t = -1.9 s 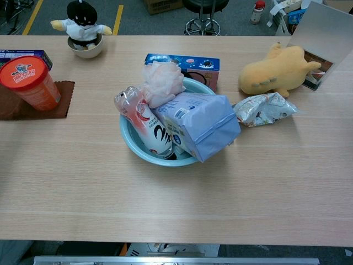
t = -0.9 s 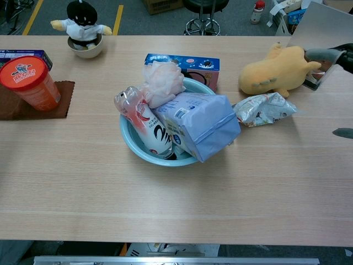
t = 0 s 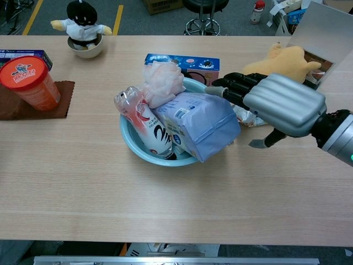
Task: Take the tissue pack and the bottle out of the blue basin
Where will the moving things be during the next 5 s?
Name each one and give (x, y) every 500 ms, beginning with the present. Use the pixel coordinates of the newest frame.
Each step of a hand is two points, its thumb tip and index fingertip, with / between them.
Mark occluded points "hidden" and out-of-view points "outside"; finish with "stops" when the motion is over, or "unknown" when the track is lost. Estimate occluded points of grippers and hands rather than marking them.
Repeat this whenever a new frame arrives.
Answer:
blue tissue pack: (196, 125) (196, 125) (194, 108) (237, 69) (283, 73) (281, 97) (284, 111) (280, 138) (266, 146) stops
clear bottle with black cap: (146, 123) (146, 123) (149, 122) (169, 118) stops
pale pink bath pouf: (162, 83) (162, 83) (153, 66) (117, 78) (104, 87) stops
white printed snack bag: (263, 110) (263, 110) (263, 110) (263, 110) (263, 110) (266, 117) (295, 149) (310, 160) stops
green and white glue stick: (188, 143) (188, 143) (189, 142) (193, 135) stops
small yellow toy: hidden hidden (196, 148) (202, 136) stops
five-fingered robot hand: (250, 144)/(206, 90) (231, 142)/(190, 91) (226, 124)/(192, 78) (274, 94)/(242, 31) (315, 97)/(289, 39) (312, 118)/(286, 72) (322, 127)/(292, 68) (323, 128)/(292, 62) (310, 114)/(274, 49) (249, 111)/(195, 65) (213, 120)/(152, 89)

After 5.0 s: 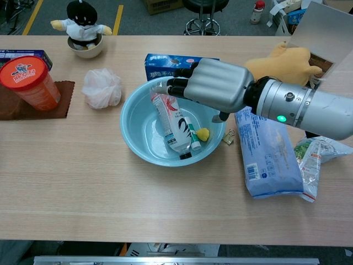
clear bottle with black cap: (171, 119) (171, 119) (171, 119) (173, 119) (181, 116) (178, 116) (179, 115) (181, 113) (184, 110) (184, 108) (184, 101)
blue plastic basin: (173, 121) (173, 121) (173, 121) (174, 121) (178, 118) (178, 118) (178, 118) (181, 115) (182, 112) stops
small yellow toy: (203, 134) (203, 134) (203, 134) (204, 134) (208, 134) (207, 134) (207, 134) (208, 134) (206, 137) (202, 139) (199, 140)
five-fingered robot hand: (213, 120)/(152, 89) (194, 124)/(138, 100) (189, 128)/(137, 110) (194, 128)/(141, 111) (205, 124)/(156, 105) (196, 130)/(143, 115) (195, 130)/(145, 119) (195, 128)/(153, 122) (195, 120)/(165, 116) (194, 117)/(166, 112) (195, 109)/(166, 99)

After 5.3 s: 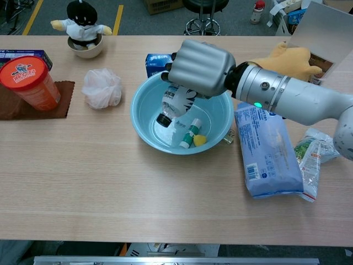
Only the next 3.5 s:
blue tissue pack: (268, 146) (268, 146) (268, 146) (266, 160) (264, 163) stops
clear bottle with black cap: (186, 90) (253, 66) (294, 79) (290, 100) (296, 106) (292, 106) (281, 103) (277, 104)
five-fingered robot hand: (197, 97)/(168, 81) (258, 77)/(234, 54) (299, 91)/(280, 67) (292, 111)/(275, 88) (297, 118)/(278, 96) (296, 115)/(274, 91) (293, 103)/(268, 76) outside

